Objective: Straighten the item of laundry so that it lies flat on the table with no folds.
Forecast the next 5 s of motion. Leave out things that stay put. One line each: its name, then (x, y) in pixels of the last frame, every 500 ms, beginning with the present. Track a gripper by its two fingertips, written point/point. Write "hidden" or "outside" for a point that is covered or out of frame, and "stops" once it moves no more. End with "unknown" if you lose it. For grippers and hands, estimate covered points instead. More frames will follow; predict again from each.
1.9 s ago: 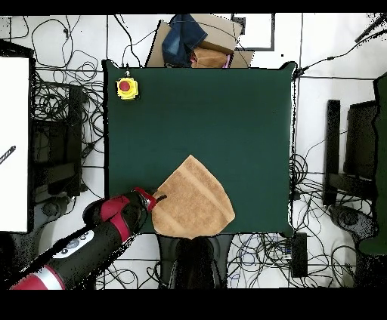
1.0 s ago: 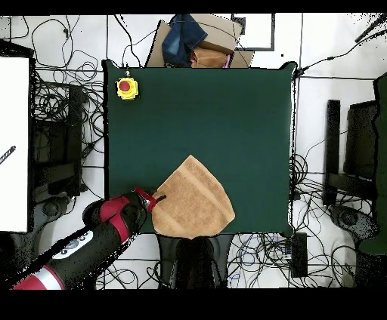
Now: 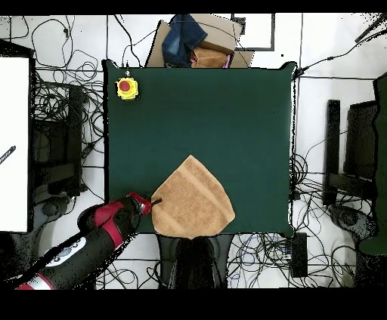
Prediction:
gripper: (153, 194)/(160, 197) (155, 195)/(162, 198) (155, 195)/(162, 198) (155, 195)/(162, 198) (156, 193)/(163, 197) (163, 195)/(163, 195) (162, 195)/(162, 195) (161, 194)/(161, 194) (164, 191)/(164, 191) (167, 186)/(167, 186) (164, 183)/(164, 183)

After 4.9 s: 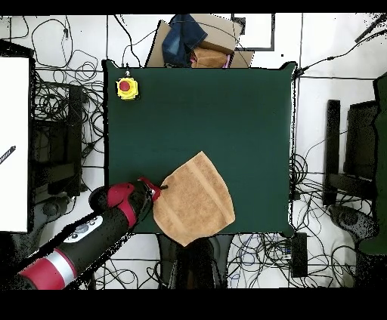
tan towel: (193, 200) (193, 199) (192, 199) (192, 198) (193, 195) (195, 190) (194, 187) (194, 185) stops
gripper: (165, 184)/(165, 184) (164, 181)/(164, 181) (165, 178)/(165, 178) (165, 176)/(165, 176) (170, 168)/(170, 168) (175, 161)/(175, 161) (176, 157)/(176, 157) (177, 155)/(177, 155) (175, 153)/(175, 153) stops

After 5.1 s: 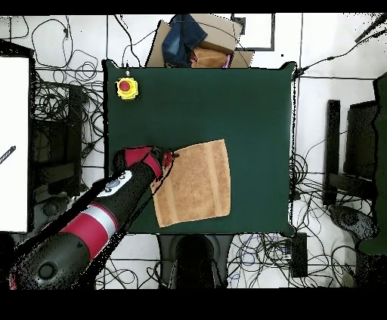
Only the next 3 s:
gripper: (174, 152)/(176, 153) (171, 151)/(179, 154) (168, 151)/(176, 154) (162, 150)/(171, 156) (162, 149)/(172, 155) (170, 157)/(180, 162) (167, 165)/(177, 169)

